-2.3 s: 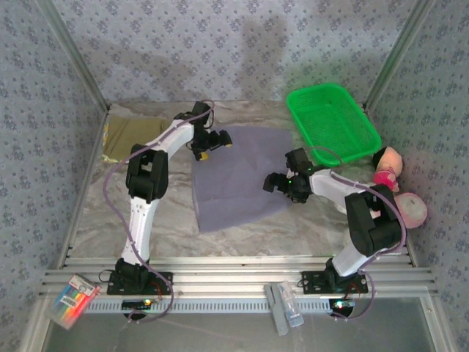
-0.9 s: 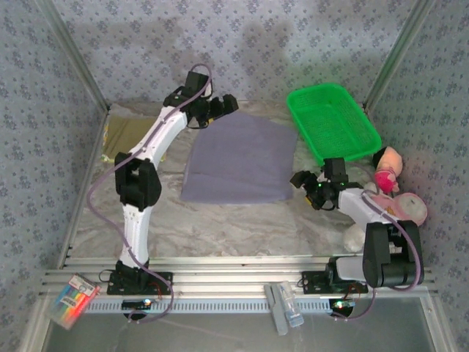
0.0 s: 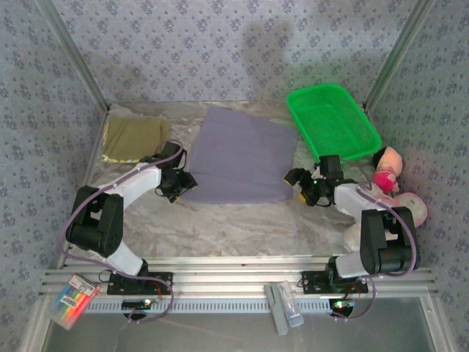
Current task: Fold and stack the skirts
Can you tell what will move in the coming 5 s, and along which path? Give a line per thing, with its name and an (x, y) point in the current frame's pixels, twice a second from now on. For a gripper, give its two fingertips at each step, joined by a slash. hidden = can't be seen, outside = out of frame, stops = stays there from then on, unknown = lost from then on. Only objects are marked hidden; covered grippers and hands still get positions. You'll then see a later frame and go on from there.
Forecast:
robot's left gripper: (180, 196)/(192, 188) (177, 202)/(189, 194) (185, 197)/(190, 193) (187, 198)/(187, 198) stops
robot's right gripper: (286, 180)/(298, 194) (285, 179)/(298, 195) (285, 178)/(298, 194) (286, 186)/(295, 194) (285, 189)/(293, 196) (282, 190)/(291, 196) (279, 192)/(289, 198) (280, 192)/(288, 201) (280, 187)/(287, 197) (281, 183)/(288, 193) (283, 189)/(287, 196)

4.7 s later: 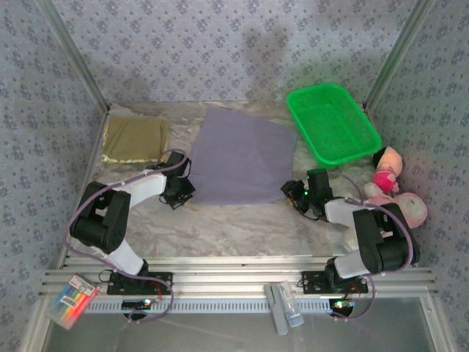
purple skirt: (240, 161) (240, 161) (240, 161) (238, 174) (237, 157) (234, 153) (234, 153) (234, 153) (234, 153) (234, 153) (234, 159)
robot's left gripper: (188, 199)/(188, 199) (188, 199)/(188, 199) (188, 199)/(188, 199) (183, 215)/(183, 215) (174, 170)/(175, 169) (179, 132)/(179, 132) (188, 121)/(188, 121) (190, 121)/(190, 121) (182, 126)/(197, 116) (205, 140)/(224, 128) (207, 158)/(226, 146)
robot's right gripper: (282, 189)/(287, 197) (283, 188)/(287, 194) (284, 191)/(287, 195) (289, 206)/(289, 206) (292, 177)/(292, 177) (289, 142)/(289, 143) (291, 144)/(291, 144) (291, 145)/(292, 146) (288, 129)/(293, 139) (257, 128)/(274, 142) (249, 150)/(267, 161)

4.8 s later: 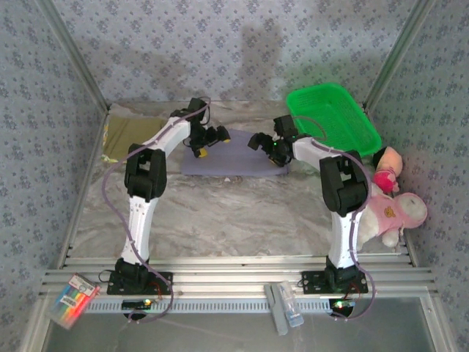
purple skirt: (234, 153) (233, 166) (231, 177) (231, 177) (234, 175) (238, 173) (238, 173) (240, 172) stops
robot's left gripper: (208, 153)/(226, 142) (204, 175)/(222, 161) (184, 171)/(205, 159) (180, 168)/(194, 163) (185, 166)/(187, 165) (179, 164)/(189, 159) (189, 158)/(191, 157) (188, 146)/(188, 146) (189, 151)/(198, 148) (185, 145)/(206, 135) (214, 158)/(233, 149)
robot's right gripper: (251, 146)/(269, 158) (248, 161)/(267, 169) (268, 157)/(284, 161) (273, 155)/(283, 155) (279, 157)/(279, 157) (283, 153)/(284, 153) (282, 155)/(283, 155) (291, 154)/(291, 154) (290, 155)/(296, 157) (270, 138)/(292, 145) (264, 153)/(285, 161)

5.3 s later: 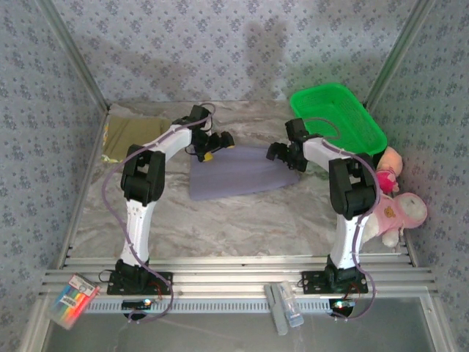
purple skirt: (241, 171) (227, 176) (223, 177) (224, 177) (224, 177) (224, 177) (224, 177) (224, 179) (230, 178) (237, 176) (237, 173)
robot's left gripper: (213, 158)/(231, 147) (199, 160)/(218, 149) (196, 162)/(215, 151) (197, 161)/(216, 150) (199, 160)/(218, 150) (194, 171)/(214, 161) (194, 173)/(213, 163) (193, 173)/(213, 163) (192, 176)/(212, 166) (189, 185)/(204, 178) (194, 184)/(202, 181)
robot's right gripper: (272, 158)/(293, 166) (261, 163)/(282, 174) (257, 149)/(278, 160) (251, 149)/(270, 159) (270, 155)/(290, 165) (268, 172)/(285, 181) (264, 173)/(276, 182) (267, 180)/(268, 181) (277, 177)/(277, 178) (283, 170)/(284, 171) (274, 158)/(275, 158)

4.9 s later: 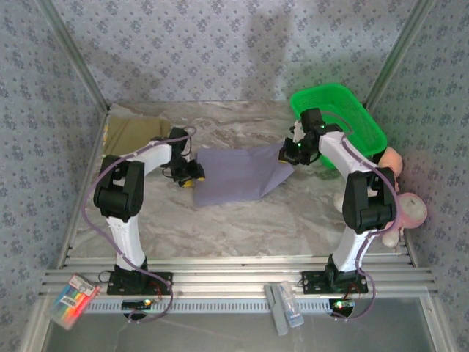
purple skirt: (240, 173) (225, 173) (222, 175) (221, 176) (221, 177) (225, 177) (229, 178) (232, 178) stops
robot's left gripper: (193, 184)/(202, 180) (194, 184)/(200, 182) (194, 184)/(199, 182) (195, 184)/(199, 182) (189, 176)/(196, 173) (210, 164)/(217, 160) (209, 188)/(216, 185) (214, 160)/(226, 158) (201, 175)/(215, 169) (202, 180)/(215, 174) (205, 176)/(212, 173)
robot's right gripper: (280, 160)/(280, 160) (240, 154)/(241, 155) (215, 164)/(216, 165) (212, 171)/(214, 172) (211, 159)/(223, 163) (239, 148)/(240, 148) (240, 164)/(241, 164) (249, 173)/(258, 176) (251, 158)/(261, 158) (247, 160)/(252, 159) (243, 159)/(243, 159)

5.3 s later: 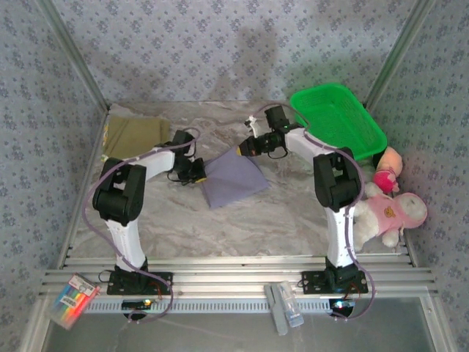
robot's left gripper: (204, 179)/(204, 179) (203, 179)/(203, 179) (203, 177)/(204, 176) (207, 175)/(207, 175) (206, 176)/(206, 176) (206, 177)/(206, 176) (204, 178)/(204, 178) (202, 179)/(202, 179) (198, 169)/(204, 166) (218, 195)/(223, 192) (205, 185)/(221, 177)
robot's right gripper: (238, 152)/(238, 152) (233, 156)/(238, 157) (237, 160)/(237, 160) (244, 168)/(249, 170) (249, 161)/(251, 162) (244, 160)/(247, 160) (244, 161)/(244, 161) (240, 153)/(240, 153) (242, 158)/(242, 158) (243, 158)/(243, 158) (245, 150)/(255, 152)

